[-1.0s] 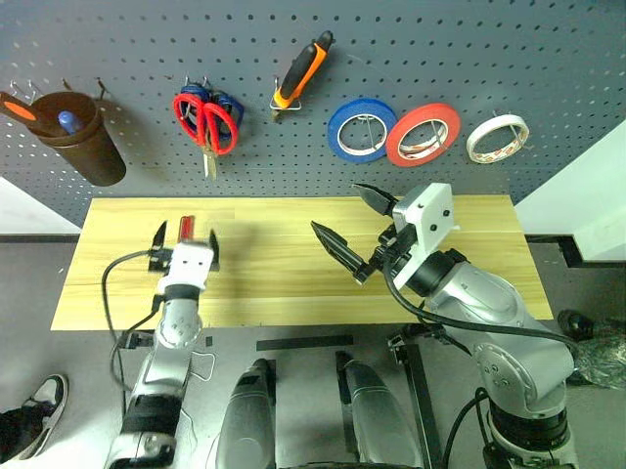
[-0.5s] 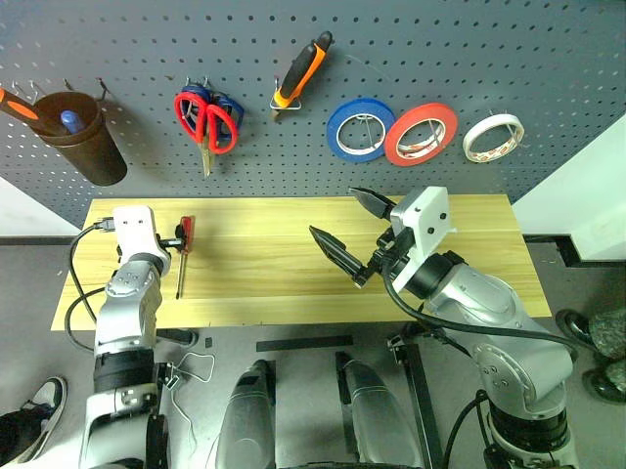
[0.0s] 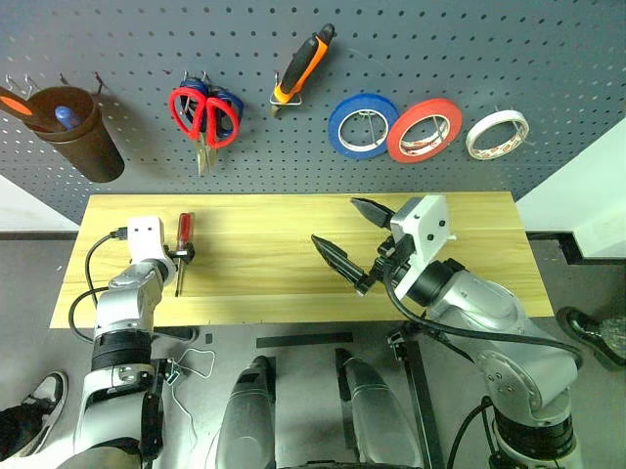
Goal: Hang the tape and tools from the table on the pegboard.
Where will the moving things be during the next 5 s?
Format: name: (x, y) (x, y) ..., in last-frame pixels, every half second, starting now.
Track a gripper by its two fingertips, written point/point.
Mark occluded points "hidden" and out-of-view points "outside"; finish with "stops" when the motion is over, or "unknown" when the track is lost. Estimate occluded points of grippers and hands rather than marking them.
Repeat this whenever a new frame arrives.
red-handled screwdriver: (182, 250) (179, 248) (179, 247) (194, 251) (218, 239) (194, 147) (145, 36) (94, 7) (55, 6) (21, 8) hidden
left gripper: (150, 245)/(190, 247) (160, 243)/(189, 244) (170, 242)/(188, 242) (187, 243)/(201, 243) (211, 231)/(227, 232) (182, 137)/(209, 141) (120, 20)/(165, 21) (67, 0)/(119, 0) (31, 0)/(80, 0) (0, 0)/(42, 0) (0, 0)/(25, 0)
right gripper: (311, 234)/(350, 198) (312, 239)/(351, 204) (312, 241)/(352, 206) (313, 234)/(352, 198) (312, 222)/(351, 186) (312, 216)/(350, 178) (310, 219)/(348, 181) (308, 233)/(344, 196) (315, 245)/(350, 207) (325, 255)/(359, 216) (342, 211)/(383, 171)

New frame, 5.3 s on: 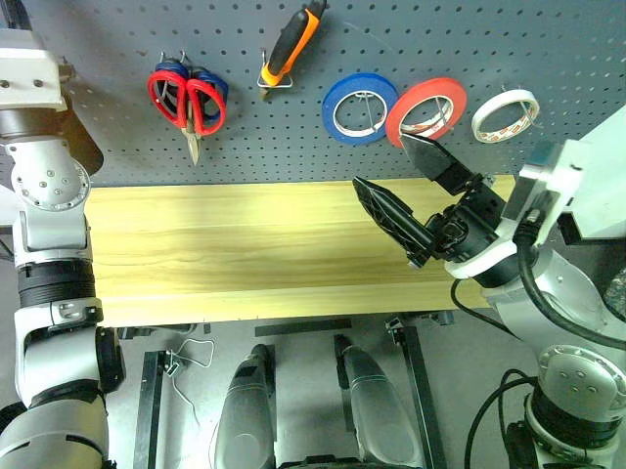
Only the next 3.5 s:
red-handled screwdriver: hidden hidden hidden hidden hidden (114, 137) (145, 161) (152, 159)
left gripper: (0, 0)/(12, 0) (0, 5)/(2, 0) (0, 8)/(2, 4) (0, 15)/(14, 3) (36, 44)/(82, 30) (154, 121)/(215, 126) (266, 209)/(310, 230) (291, 249)/(324, 271)
right gripper: (354, 177)/(400, 134) (367, 175)/(415, 126) (370, 179)/(417, 132) (371, 181)/(416, 136) (364, 187)/(408, 141) (355, 203)/(397, 161) (352, 226)/(390, 197) (350, 242)/(384, 219)

